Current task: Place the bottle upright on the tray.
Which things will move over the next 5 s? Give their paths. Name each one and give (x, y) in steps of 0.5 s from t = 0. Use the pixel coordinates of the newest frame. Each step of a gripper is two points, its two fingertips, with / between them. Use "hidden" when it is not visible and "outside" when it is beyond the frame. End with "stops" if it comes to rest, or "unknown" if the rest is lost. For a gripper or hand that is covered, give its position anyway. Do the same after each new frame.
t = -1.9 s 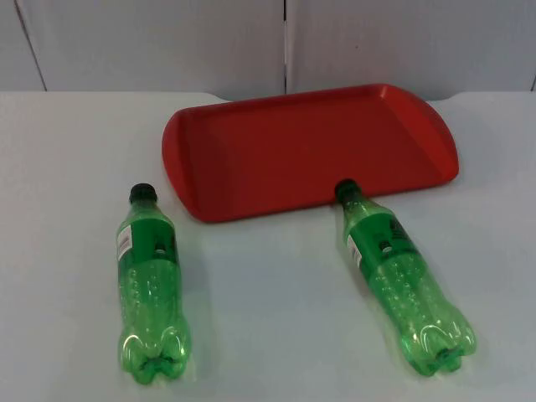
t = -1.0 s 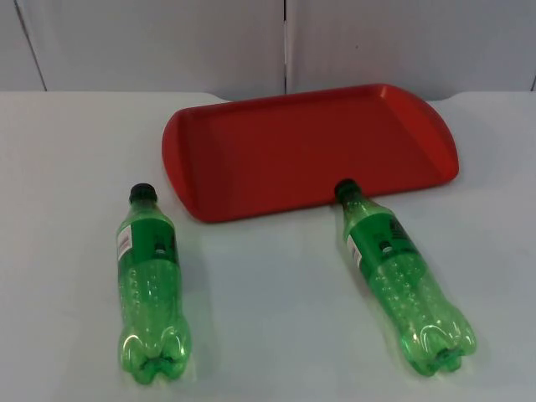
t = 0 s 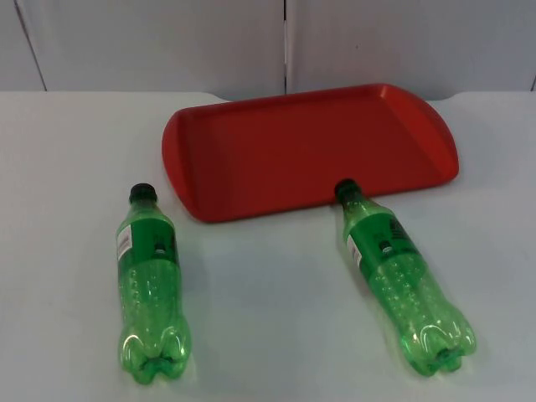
green plastic bottle: (152, 286) (152, 286) (152, 286) (152, 286) (152, 286) (152, 286) (152, 286) (154, 286) (155, 286) (158, 259) (162, 191)
robot's left gripper: outside outside outside (11, 70)/(101, 57) (80, 140)/(167, 125) (86, 201)/(173, 189) (109, 242)/(190, 231) (122, 263)/(198, 252) (127, 268)/(195, 258) (147, 271)/(186, 263) (152, 205)/(191, 197)

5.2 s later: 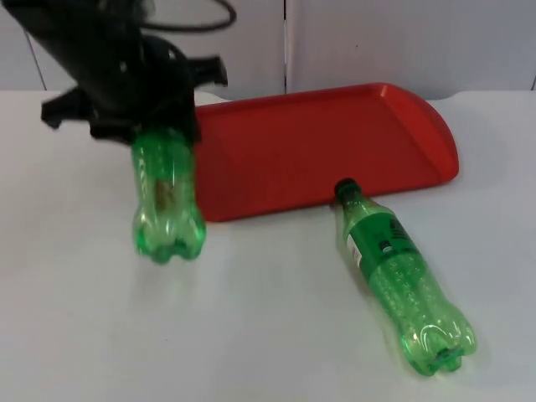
green plastic bottle: (164, 164) (178, 63) (211, 3) (229, 13) (257, 25) (243, 49) (258, 60) (265, 72) (270, 84) stops
robot's left gripper: (153, 147)/(193, 137) outside outside outside outside outside (253, 15)/(286, 26) (257, 46)/(289, 55) (264, 54)/(295, 64) (262, 53)/(306, 69) (263, 52)/(318, 75)

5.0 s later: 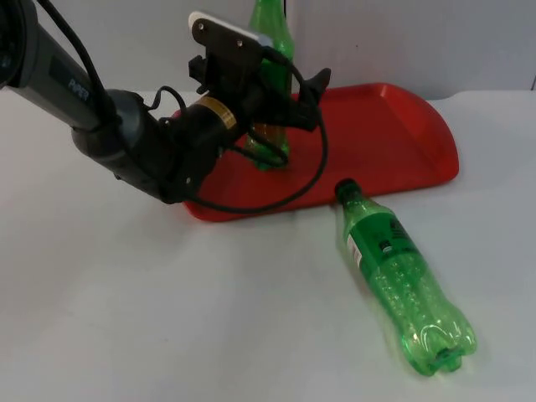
robot's left gripper: (263, 52)/(318, 75) (262, 52)/(319, 75) (258, 61)/(315, 84) (250, 70)/(307, 91) (226, 89)/(286, 113) (194, 98)/(260, 124) (153, 36)/(228, 66) outside/(172, 18) outside/(105, 15) outside outside

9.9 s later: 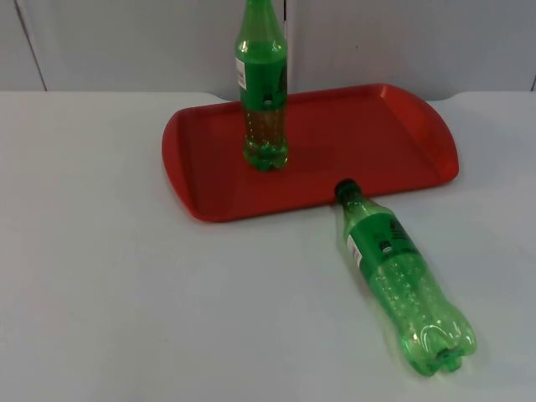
green plastic bottle: (404, 283) (404, 283) (404, 283) (404, 283) (404, 283) (404, 283) (404, 283) (404, 283) (405, 283) (406, 282) (405, 207)
robot's right gripper: outside outside outside outside outside (469, 114)/outside (375, 182)/(452, 167) (350, 231)/(424, 222) (342, 261)/(412, 252) (353, 256)/(395, 250) (354, 236)/(397, 229)

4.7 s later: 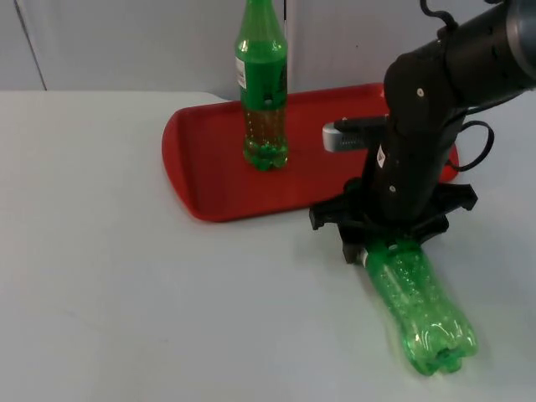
green plastic bottle: (406, 282) (403, 157) (404, 51) (415, 27) (400, 41) (371, 73) (372, 77) (371, 77) (369, 77) stops
robot's right gripper: (353, 256)/(395, 250) (357, 174)/(400, 165) outside outside (379, 4)/(417, 3) (354, 47)/(388, 42) (354, 59)/(388, 53) (354, 59)/(388, 53) (350, 65)/(393, 56) (350, 66)/(393, 57) (344, 67)/(399, 56)

